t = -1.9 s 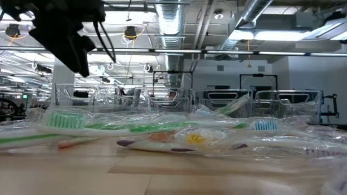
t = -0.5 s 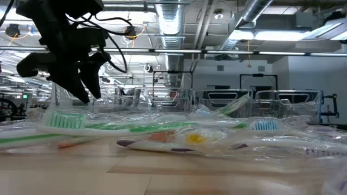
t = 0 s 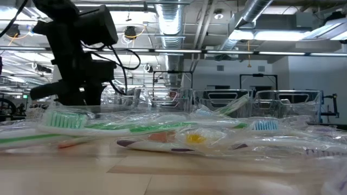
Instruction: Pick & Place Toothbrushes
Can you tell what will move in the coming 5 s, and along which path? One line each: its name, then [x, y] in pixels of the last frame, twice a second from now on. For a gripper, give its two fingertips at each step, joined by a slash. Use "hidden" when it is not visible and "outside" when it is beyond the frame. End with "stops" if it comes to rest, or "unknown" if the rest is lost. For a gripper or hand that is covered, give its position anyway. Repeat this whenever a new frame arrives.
clear plastic bin: [88, 103] [88, 103] [85, 102] [83, 102] [79, 99] [72, 95] [74, 98] [75, 100] [75, 100] [74, 100] [70, 97]
robot's left gripper: [98, 118]/[89, 123] [99, 119]/[91, 123] [92, 123]/[83, 127] [92, 122]/[83, 126] [87, 125]/[81, 127] [88, 122]/[83, 124] [97, 107]/[92, 109] [108, 109]/[103, 112] [104, 119]/[100, 121] [98, 121]/[94, 122] [93, 123]/[88, 125]

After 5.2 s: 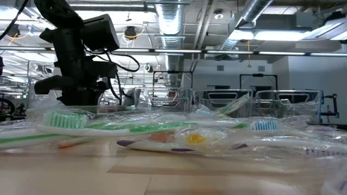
clear plastic bin: [68, 94] [67, 94] [68, 92] [69, 98] [73, 101] [73, 101] [73, 101] [73, 101] [73, 101] [79, 101] [82, 102]
robot's left gripper: [93, 123]/[88, 125] [92, 123]/[88, 125] [89, 124]/[83, 124] [91, 117]/[85, 118] [101, 96]/[96, 96] [72, 67]/[64, 63] [8, 87]/[4, 82] [12, 95]/[15, 94] [34, 95]/[38, 95] [57, 94]/[60, 94] [82, 91]/[84, 91]

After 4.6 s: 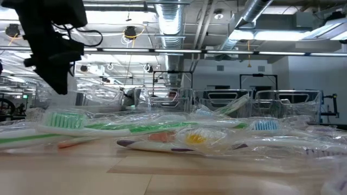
robot's left gripper: [63, 93]/[66, 94] [80, 92]/[83, 92] [76, 92]/[78, 91] [72, 91]/[72, 89] [65, 98]/[64, 94] [58, 108]/[54, 106] [64, 108]/[59, 105] [58, 121]/[54, 121] [53, 128]/[49, 128] [50, 130]/[49, 130] [43, 131]/[43, 131]
robot's right gripper: outside/[261, 0] outside/[261, 0] outside/[262, 0] outside/[262, 0] outside/[262, 0] [269, 0]/[258, 3] [267, 5]/[257, 7] [265, 10]/[255, 12] stops

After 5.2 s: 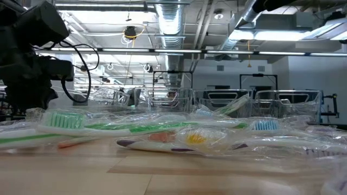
wrapped green toothbrush: hidden hidden [95, 93] hidden hidden hidden hidden hidden hidden [251, 5] [232, 38]
robot's left gripper: [43, 129]/[42, 129] [52, 116]/[51, 116] [89, 75]/[89, 74] outside outside outside outside outside outside outside outside
robot's right gripper: [265, 8]/[255, 11] outside/[249, 3] [240, 3]/[236, 9] outside outside outside outside outside outside outside [225, 34]/[225, 34]

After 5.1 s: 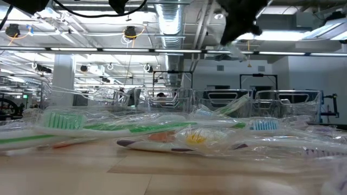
wrapped green toothbrush: [228, 44] [232, 92] [224, 111] stops
robot's right gripper: [222, 45]/[222, 45] [222, 89]/[223, 89] [220, 87]/[222, 88] [223, 32]/[224, 34] [304, 26]/[304, 30] outside outside outside outside outside outside

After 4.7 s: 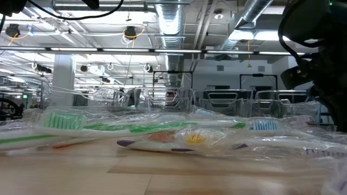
wrapped purple toothbrush: [331, 132] [326, 125] [325, 86] [321, 35] [305, 33] [298, 50] [278, 55] [277, 76] [275, 96] [277, 106] [279, 114]
robot's right gripper: outside [341, 134]/[340, 133] outside [318, 35]/[318, 35] [282, 19]/[282, 19] [291, 50]/[291, 50] [270, 50]/[270, 50] [268, 82]/[268, 82] [269, 94]/[275, 93] [265, 83]/[273, 83] [260, 73]/[267, 74]

